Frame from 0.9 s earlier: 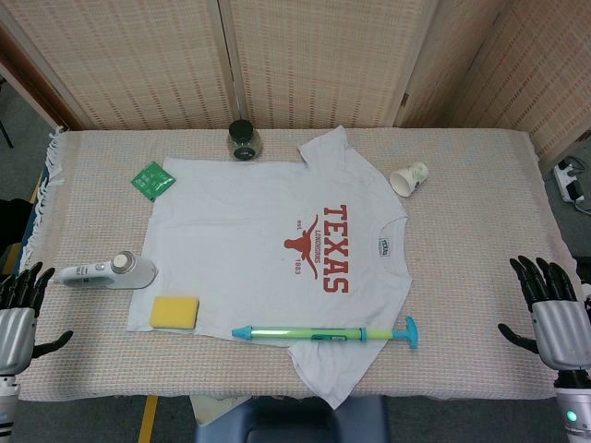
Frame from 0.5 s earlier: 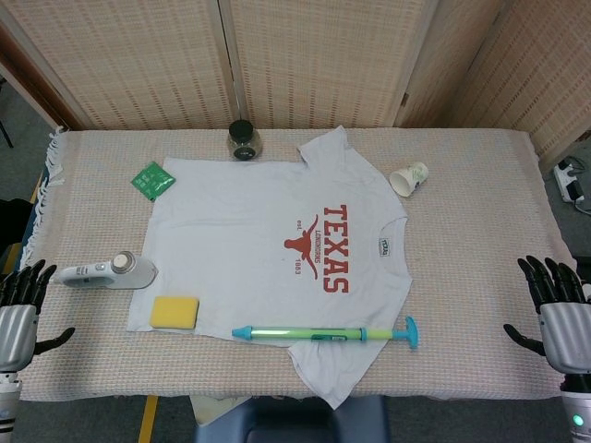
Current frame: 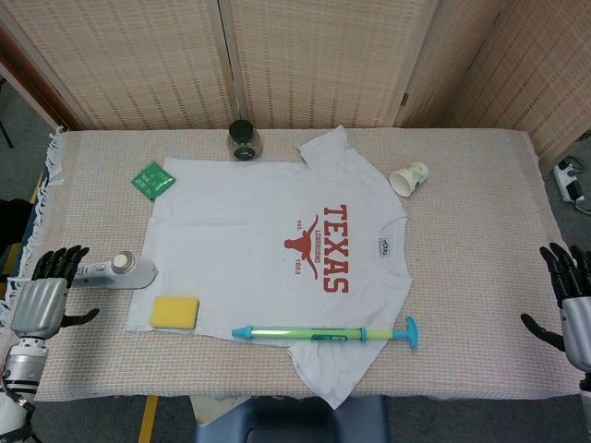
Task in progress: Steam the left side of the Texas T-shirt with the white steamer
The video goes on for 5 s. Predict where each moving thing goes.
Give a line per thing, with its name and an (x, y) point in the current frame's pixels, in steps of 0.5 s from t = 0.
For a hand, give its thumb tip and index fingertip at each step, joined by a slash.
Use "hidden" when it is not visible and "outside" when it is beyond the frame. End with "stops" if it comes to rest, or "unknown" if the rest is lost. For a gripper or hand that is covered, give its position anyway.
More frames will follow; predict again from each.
white handheld steamer: (109, 273) (109, 273) (109, 273) (109, 273) (117, 269) (142, 253) (199, 250) (238, 248) (253, 255) (241, 251) (206, 235)
left robot hand: (98, 310)/(89, 248) (109, 295)/(105, 246) (104, 280)/(102, 245) (101, 279)/(100, 257) (112, 276)/(111, 256) (135, 260)/(136, 241) (186, 254)/(193, 235) (227, 250)/(232, 233) (244, 256)/(249, 240) (232, 253)/(237, 237) (199, 239)/(200, 221)
right robot hand: (521, 316)/(540, 247) (520, 316)/(539, 247) (520, 316)/(539, 247) (520, 317)/(540, 250) (510, 321)/(525, 252) (452, 332)/(445, 271) (385, 328)/(355, 297) (356, 320)/(324, 298) (353, 318)/(323, 298) (354, 324)/(324, 304) (355, 329)/(325, 308)

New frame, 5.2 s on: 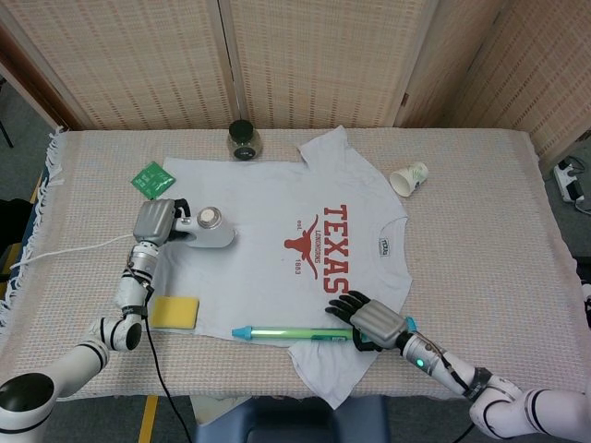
white handheld steamer: (194, 230) (237, 241) (219, 238) (183, 234) (189, 246) (206, 269) (162, 256) (116, 248) (90, 250) (91, 255) (99, 255)
left robot hand: (187, 234)/(188, 216) (229, 243)/(232, 225) (213, 241)/(214, 223) (177, 238)/(176, 221) (181, 250)/(183, 232) (197, 270)/(203, 253) (155, 261)/(157, 243) (112, 255)/(109, 237) (86, 259)/(79, 240) (88, 263)/(75, 229) (91, 263)/(67, 213)
right robot hand: (356, 330)/(325, 309) (359, 329)/(328, 307) (359, 329)/(328, 308) (356, 330)/(325, 308) (355, 330)/(324, 308) (356, 330)/(326, 308) (354, 331)/(324, 310) (358, 328)/(327, 306) (364, 323)/(332, 299) (371, 319)/(339, 294) (376, 316)/(345, 290)

